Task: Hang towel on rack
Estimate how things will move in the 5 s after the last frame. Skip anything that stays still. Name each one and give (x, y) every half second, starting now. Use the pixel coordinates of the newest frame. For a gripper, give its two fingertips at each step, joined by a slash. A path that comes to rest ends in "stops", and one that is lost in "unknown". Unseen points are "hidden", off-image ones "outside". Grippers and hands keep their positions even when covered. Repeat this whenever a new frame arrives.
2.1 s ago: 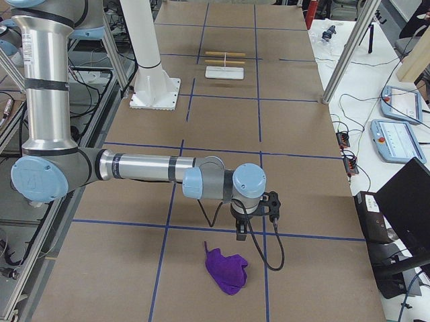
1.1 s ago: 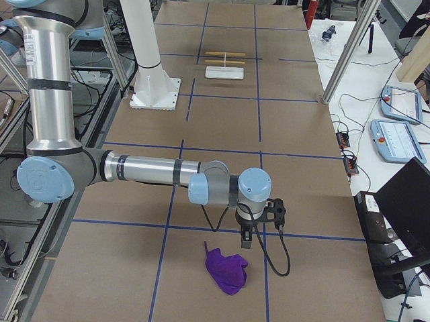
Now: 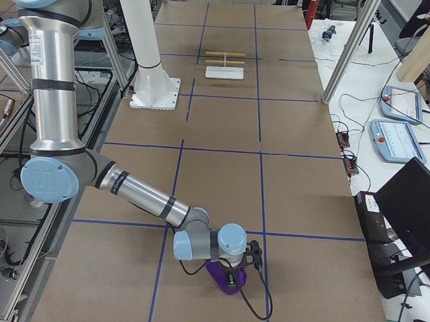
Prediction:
purple towel: (226, 271) (227, 272) (228, 273) (255, 250) (285, 215) (283, 151) (278, 97) (259, 83) (240, 69) (237, 67) (236, 66)
robot's left gripper: outside outside outside outside outside outside/(260, 0) (267, 14)/(268, 14) (262, 30)/(266, 26) (254, 40)/(259, 35) (248, 49)/(253, 44) (245, 55)/(249, 50)
robot's right gripper: (227, 258)/(230, 283) (225, 264)/(227, 281) (228, 271)/(228, 272) (247, 252)/(247, 254) (286, 204)/(287, 205) (294, 134)/(295, 135) (273, 89)/(273, 90) (246, 71)/(246, 72) (236, 64)/(236, 65) (233, 62)/(234, 62) (233, 60)/(233, 61)

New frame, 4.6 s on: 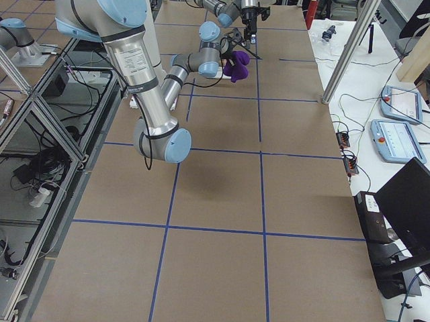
purple towel: (236, 66) (236, 66) (236, 66) (236, 65) (237, 70) (239, 75) (237, 75) (239, 70) (232, 63) (227, 56) (226, 47)
robot's left gripper: (248, 50)/(253, 46) (245, 55)/(249, 51) (242, 57)/(245, 53) (243, 57)/(244, 57) (243, 57)/(244, 57) (243, 56)/(243, 56) (243, 54)/(243, 54) (249, 49)/(250, 49) (243, 45)/(243, 44) (229, 38)/(230, 38) (228, 26)/(228, 26)
robot's right gripper: (233, 61)/(234, 62) (233, 60)/(233, 61) (233, 60)/(233, 61) (233, 60)/(233, 61) (232, 60)/(233, 61) (228, 54)/(234, 66) (214, 58)/(221, 73) (212, 75)/(217, 88) (231, 98)/(238, 109) (242, 127)/(249, 141) (248, 149)/(255, 169)

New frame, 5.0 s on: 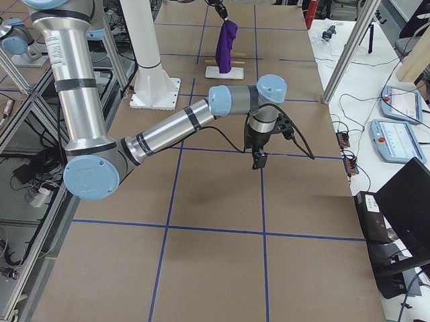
purple towel: (226, 46) (225, 52) (225, 59) stops
robot's left gripper: (228, 26)/(228, 26) (229, 25)/(230, 25) (231, 30)/(232, 32) (232, 24)/(234, 34) (248, 14)/(246, 24) (257, 3)/(254, 12) outside/(248, 1) outside stops
robot's right gripper: (248, 149)/(255, 168) (249, 155)/(255, 176) (250, 156)/(255, 177) (248, 161)/(253, 183) (239, 185)/(243, 207) (237, 201)/(239, 225) (239, 201)/(241, 225) (239, 199)/(241, 223) (238, 200)/(239, 224) (237, 202)/(239, 226) (238, 203)/(240, 227)

